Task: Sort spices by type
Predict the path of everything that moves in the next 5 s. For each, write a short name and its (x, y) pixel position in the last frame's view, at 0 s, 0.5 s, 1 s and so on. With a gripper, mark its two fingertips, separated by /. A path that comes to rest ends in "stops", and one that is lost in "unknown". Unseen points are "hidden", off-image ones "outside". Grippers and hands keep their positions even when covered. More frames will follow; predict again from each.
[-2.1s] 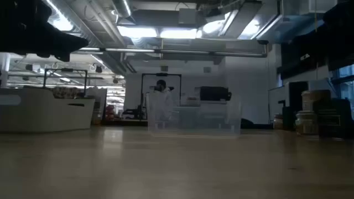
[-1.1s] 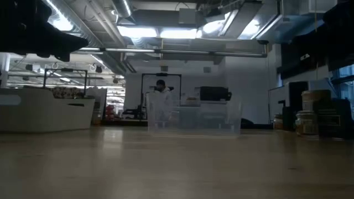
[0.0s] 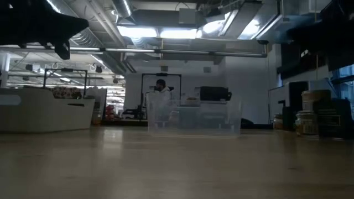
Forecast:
small glass spice jar: (306, 124) (306, 124) (306, 124) (306, 124) (306, 124) (306, 124) (306, 124) (300, 119) (273, 99) (237, 77) (219, 80)
robot's left gripper: (89, 25)/(88, 25) (92, 29)/(92, 29) stops
robot's right gripper: (288, 28)/(288, 29) (282, 36)/(282, 37) (277, 59)/(277, 59) (289, 90)/(284, 91) (284, 97)/(280, 99) (306, 103)/(299, 103) (313, 121)/(304, 118) (312, 122)/(306, 120) (278, 98)/(274, 98) (239, 70)/(237, 72) (223, 75)/(222, 78)

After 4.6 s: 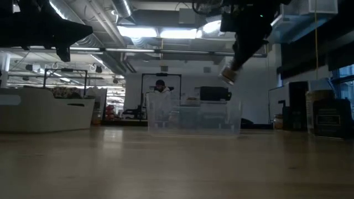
small glass spice jar: (230, 73) (216, 81) (211, 91) (213, 103) (214, 114) (212, 117) stops
robot's left gripper: (93, 31)/(93, 31) (93, 31)/(93, 30) (93, 31)/(93, 31) (93, 31)/(93, 31) (93, 31)/(93, 31) (93, 31)/(93, 31) (93, 31)/(93, 30) (95, 37)/(94, 31) (96, 41)/(104, 35) (103, 46)/(114, 46) (107, 45)/(117, 44)
robot's right gripper: (233, 67)/(232, 70) (219, 76)/(218, 78) (210, 84)/(209, 86) (213, 103)/(211, 103) (216, 113)/(214, 113) (215, 113)/(213, 112) (223, 80)/(220, 83) (234, 61)/(231, 67) (237, 67)/(235, 71) (235, 68)/(233, 70) (234, 68)/(233, 70)

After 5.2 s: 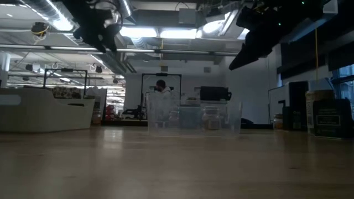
tall cylindrical spice canister: (92, 110) (92, 110) (92, 110) (92, 110) (92, 110) (92, 110) (92, 110) (92, 110) (89, 94) (85, 78) (79, 67)
robot's left gripper: (106, 53)/(116, 55) (99, 71)/(109, 74) (95, 75)/(106, 79) (92, 79)/(107, 84) (89, 89)/(104, 96) (89, 91)/(105, 96) (87, 100)/(103, 106) (90, 101)/(101, 105) (92, 83)/(103, 86) (93, 62)/(103, 63) (77, 59)/(86, 58)
robot's right gripper: (230, 65)/(231, 67) (228, 68)/(228, 68) (230, 76)/(231, 74) (228, 73)/(229, 71) (228, 73)/(229, 71) (228, 73)/(229, 71) (227, 72)/(229, 71) (226, 71)/(228, 69) stops

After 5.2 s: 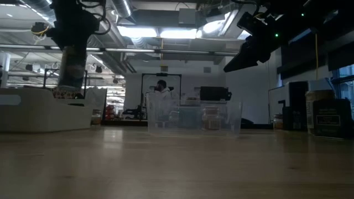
tall cylindrical spice canister: (72, 69) (60, 86) (61, 101) (61, 104) stops
robot's left gripper: (72, 62)/(82, 61) (62, 75)/(72, 77) (60, 89)/(71, 93) (57, 91)/(70, 96) (62, 84)/(75, 87) (91, 72)/(101, 71) (110, 65)/(118, 62) (111, 65)/(119, 62) stops
robot's right gripper: (225, 69)/(226, 67) (224, 69)/(225, 67) (224, 69)/(225, 67) (224, 69)/(225, 67) (224, 69)/(226, 67) (224, 70)/(227, 68) (240, 72)/(243, 66) (257, 84)/(258, 78) (268, 94)/(267, 88) (285, 99)/(280, 93) (289, 107)/(283, 101)

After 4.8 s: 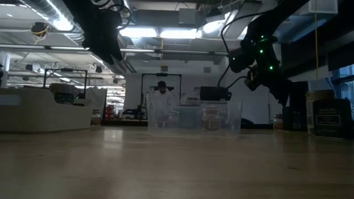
black rectangular spice tin: (293, 118) (293, 118) (293, 118) (297, 118) (297, 118) (272, 109) (253, 96) (239, 82) (219, 73) (199, 65) (184, 58)
robot's left gripper: (113, 64)/(121, 61) (114, 64)/(121, 61) (115, 69)/(122, 67) (116, 68)/(123, 66) (116, 68)/(123, 66) (116, 68)/(123, 66) (118, 66)/(124, 62) (123, 56)/(126, 47) (128, 43)/(125, 26) (157, 25)/outside (171, 45)/(178, 26)
robot's right gripper: (287, 104)/(282, 98) (291, 108)/(284, 102) (295, 110)/(290, 104) (303, 113)/(296, 107) (300, 111)/(296, 108) (277, 102)/(274, 98) (253, 86)/(250, 83) (255, 61)/(250, 58) (238, 32)/(234, 33) (213, 34)/(211, 37) (192, 35)/(192, 39)

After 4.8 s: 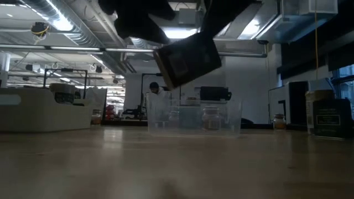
black rectangular spice tin: (188, 60) (180, 56) (172, 53) (164, 49) (143, 32) (125, 17) (118, 6) (122, 1) hidden hidden hidden
robot's left gripper: (168, 42)/(172, 21) (172, 43)/(178, 23) (171, 52)/(175, 41) (167, 49)/(168, 44) (154, 28)/(150, 21) (136, 15)/(129, 7) outside outside outside outside outside
robot's right gripper: (198, 40)/(197, 43) (184, 29)/(184, 34) (182, 28)/(183, 33) (200, 18)/(198, 30) (248, 52)/(238, 54) (207, 17)/(202, 38) outside/(185, 16) outside outside outside outside

